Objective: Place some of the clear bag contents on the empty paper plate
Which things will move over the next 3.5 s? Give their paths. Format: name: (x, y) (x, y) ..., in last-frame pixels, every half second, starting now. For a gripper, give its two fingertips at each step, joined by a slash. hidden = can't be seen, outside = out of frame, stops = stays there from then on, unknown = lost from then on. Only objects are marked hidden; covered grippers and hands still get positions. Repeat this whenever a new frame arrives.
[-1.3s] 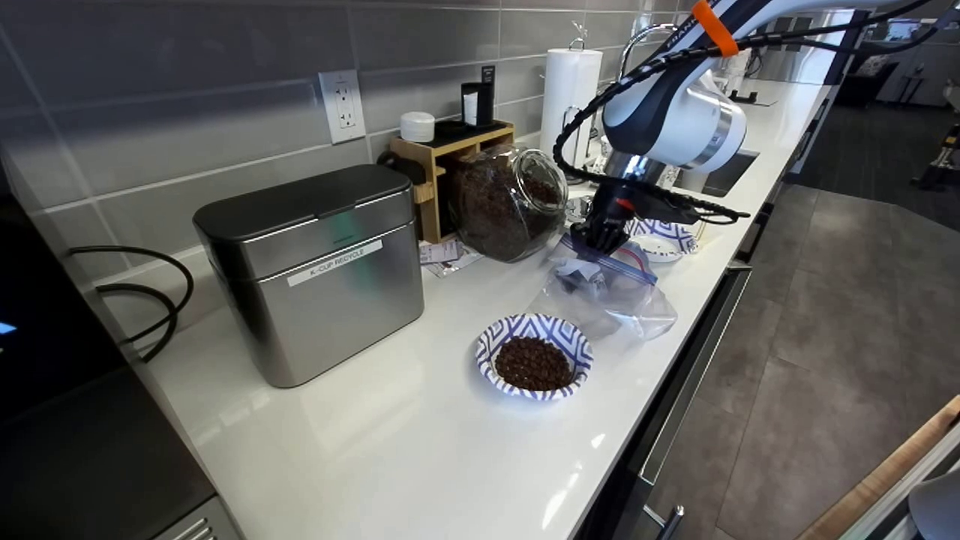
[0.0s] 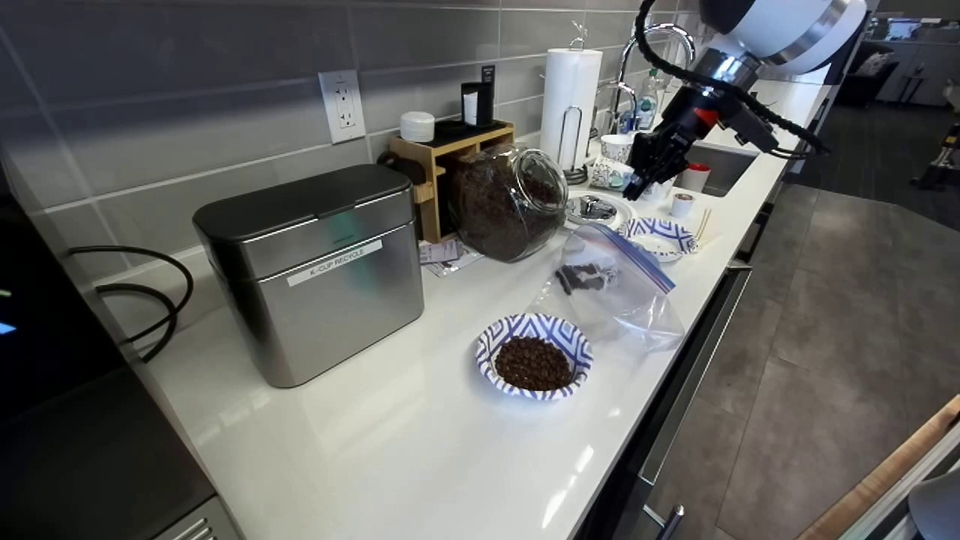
gripper: (630, 199)/(628, 198) (675, 189)/(673, 189) (681, 190)/(680, 190) (690, 190)/(677, 194) (700, 183)/(674, 191) (706, 167)/(679, 174) (740, 152)/(708, 155) (761, 134)/(724, 136)

